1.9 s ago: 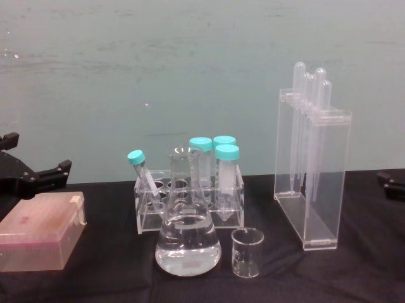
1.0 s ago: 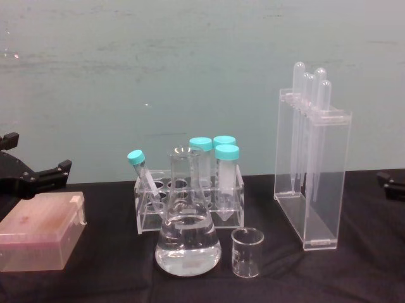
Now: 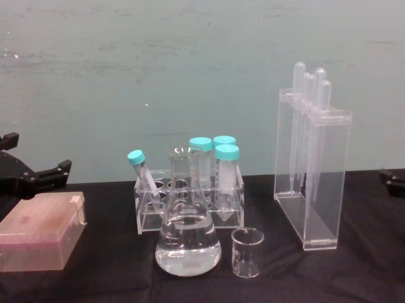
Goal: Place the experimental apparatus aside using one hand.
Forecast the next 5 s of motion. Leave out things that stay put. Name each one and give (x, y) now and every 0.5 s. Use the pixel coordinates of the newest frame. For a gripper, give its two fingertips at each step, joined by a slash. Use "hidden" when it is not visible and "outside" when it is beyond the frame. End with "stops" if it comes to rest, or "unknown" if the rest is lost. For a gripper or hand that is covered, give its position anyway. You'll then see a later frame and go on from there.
robot's right gripper: (385, 175)/outside (395, 174)/outside (371, 169)/outside (344, 136)/(398, 108) (318, 118)/(374, 98) (308, 109)/(366, 93) (304, 106)/(362, 93) (301, 106)/(359, 94) (296, 111)/(353, 101) (297, 112)/(353, 103) (293, 113)/(348, 104)

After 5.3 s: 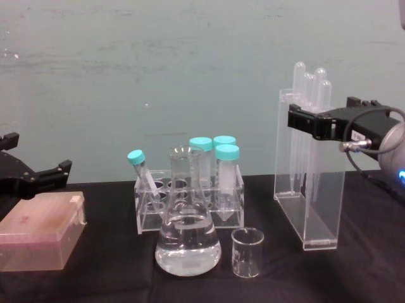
robot's right gripper: (294, 112)/(349, 104) (291, 112)/(346, 104) (290, 112)/(345, 104) (291, 114)/(346, 106) (289, 114)/(342, 106) (285, 116)/(338, 108) (284, 117)/(337, 109) (285, 117)/(338, 109) (285, 117)/(338, 109) (287, 116)/(336, 109) (295, 115)/(327, 110)

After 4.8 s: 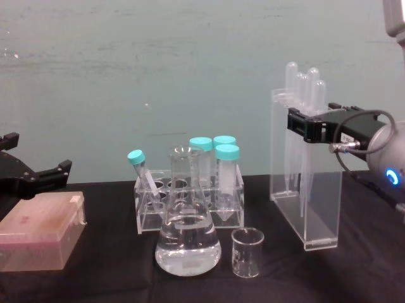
clear acrylic pipette rack with droppers: (307, 162) (303, 162) (305, 161) (307, 160) (311, 159) (316, 158) (323, 156) (333, 153) (344, 151) (355, 147) (366, 143)
robot's right gripper: (292, 115)/(330, 110) (295, 115)/(327, 110) (295, 115)/(327, 110) (297, 113)/(330, 108) (301, 109)/(333, 104) (305, 107)/(337, 103) (312, 105)/(345, 100) (322, 102)/(355, 97) (334, 98)/(367, 94) (346, 95)/(379, 91) (358, 91)/(390, 86)

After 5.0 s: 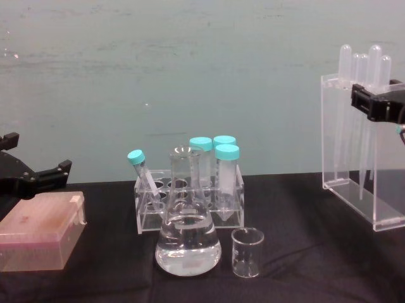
clear acrylic pipette rack with droppers: (366, 143) (375, 140) (384, 137) (388, 135) (391, 135) (393, 135) (394, 136) (394, 136) (392, 138) (392, 142) (393, 145)
robot's right gripper: (358, 91)/(390, 86) (373, 89)/outside (386, 87)/outside (398, 87)/outside outside outside outside outside outside outside outside

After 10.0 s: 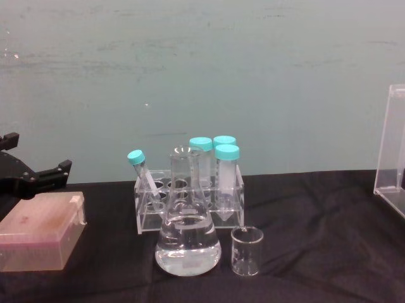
robot's right gripper: outside outside outside outside (373, 94)/outside (342, 124)/(381, 100) (320, 148)/(354, 122) (303, 171)/(333, 144) (287, 190)/(314, 162) (271, 206)/(295, 176) (254, 216)/(275, 183)

